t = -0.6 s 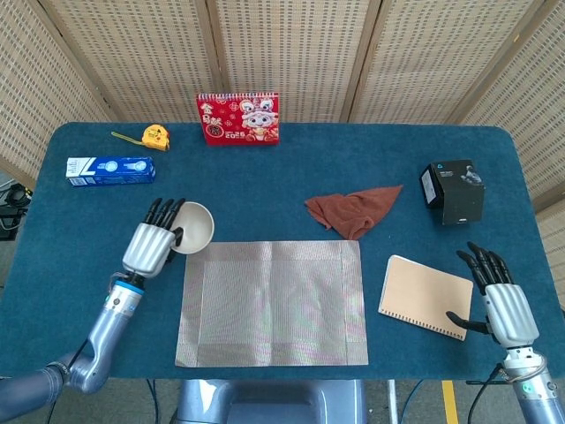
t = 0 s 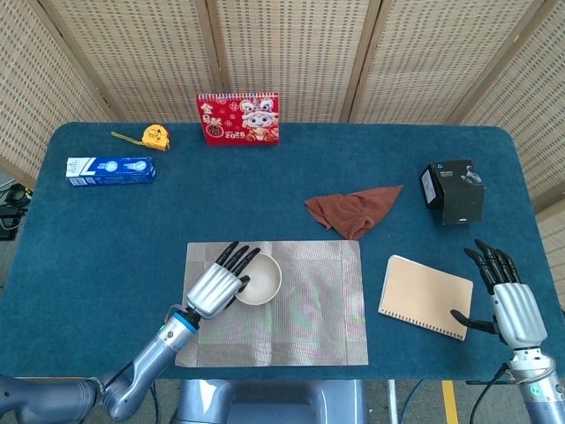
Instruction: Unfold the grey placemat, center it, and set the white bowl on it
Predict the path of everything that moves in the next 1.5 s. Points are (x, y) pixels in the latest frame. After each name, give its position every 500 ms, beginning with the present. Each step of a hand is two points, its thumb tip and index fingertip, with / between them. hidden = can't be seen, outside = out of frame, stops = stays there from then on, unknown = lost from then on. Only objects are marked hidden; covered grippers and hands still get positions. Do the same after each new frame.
white bowl: (256, 278) (268, 299) (271, 302) (271, 302)
left robot hand: (240, 290)/(259, 250) (250, 310)/(271, 272) (230, 312)/(255, 271) (182, 285)/(195, 237)

